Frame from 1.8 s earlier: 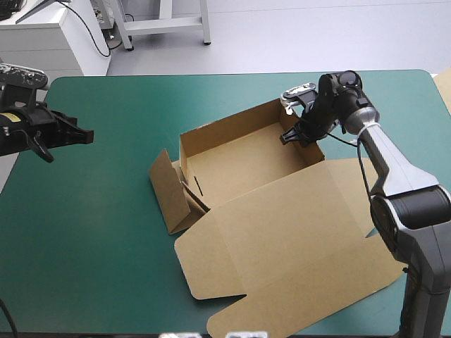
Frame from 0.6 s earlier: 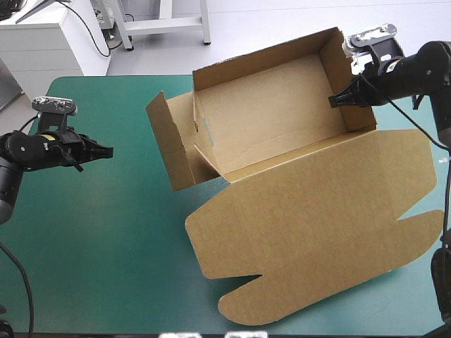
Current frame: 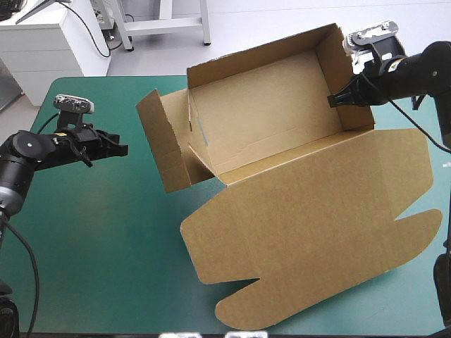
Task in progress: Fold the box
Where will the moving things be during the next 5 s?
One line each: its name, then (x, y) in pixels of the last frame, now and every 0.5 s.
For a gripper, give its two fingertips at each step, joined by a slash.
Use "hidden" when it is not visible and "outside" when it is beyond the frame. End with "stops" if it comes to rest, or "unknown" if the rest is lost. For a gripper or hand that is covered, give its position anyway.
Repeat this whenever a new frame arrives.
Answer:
brown cardboard box: (293, 177) (288, 175) (282, 172) (268, 164) (264, 159) (268, 152) (261, 147) (254, 140) (253, 161) (252, 183) (250, 204)
left gripper: (124, 147)/(124, 151) (157, 142)/(157, 146) (165, 132)/(165, 136) (168, 120)/(169, 123) (169, 110)/(170, 114) (177, 101)/(178, 107) (183, 98)/(184, 103) (199, 87)/(199, 92) (196, 105)/(195, 108) (193, 122)/(190, 124) (190, 140)/(186, 140)
right gripper: (343, 101)/(347, 100) (342, 100)/(346, 99) (340, 97)/(343, 97) (328, 92)/(331, 91) (314, 90)/(318, 89) (309, 89)/(313, 89) (307, 86)/(311, 86) (307, 82)/(311, 81) (304, 99)/(307, 98) (300, 116)/(304, 116) (297, 133)/(300, 133)

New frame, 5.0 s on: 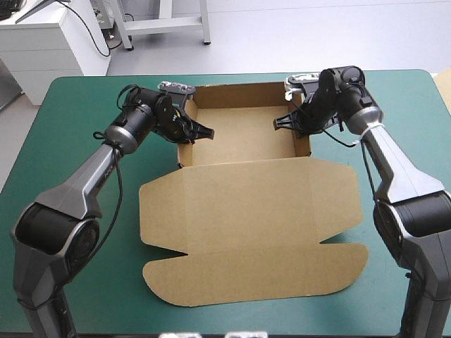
brown cardboard box: (250, 204) (251, 213) (250, 213) (248, 211) (246, 210) (246, 210) (247, 210) (274, 215) (338, 185) (376, 180) (395, 181)
left gripper: (190, 140)/(186, 140) (193, 149)/(189, 149) (186, 135)/(180, 135) (177, 116)/(169, 116) (168, 97)/(157, 97) (134, 160)/(128, 165) (111, 259)/(106, 266) (108, 263)/(103, 270) stops
right gripper: (297, 133)/(300, 133) (295, 145)/(299, 145) (294, 136)/(300, 137) (292, 123)/(301, 126) (290, 111)/(302, 114) (286, 124)/(297, 125) (286, 148)/(296, 146) (304, 139)/(309, 138) (380, 115)/(383, 115) (429, 116)/(430, 116) (448, 121)/(450, 123)

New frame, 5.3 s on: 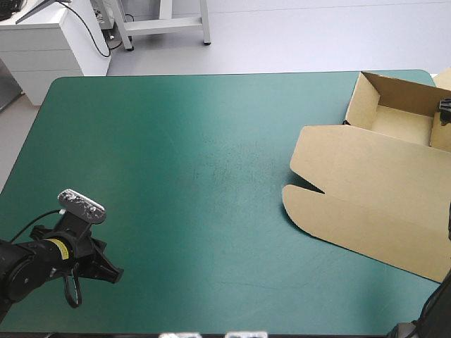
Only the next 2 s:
left gripper: (108, 264)/(103, 270) (108, 264)/(103, 270) (109, 264)/(104, 270) (113, 263)/(108, 269) (118, 266)/(113, 272)
right gripper: (443, 123)/(450, 126) (441, 113)/(450, 116) (432, 95)/(437, 98) (376, 125)/(388, 129) (356, 205)/(366, 213)

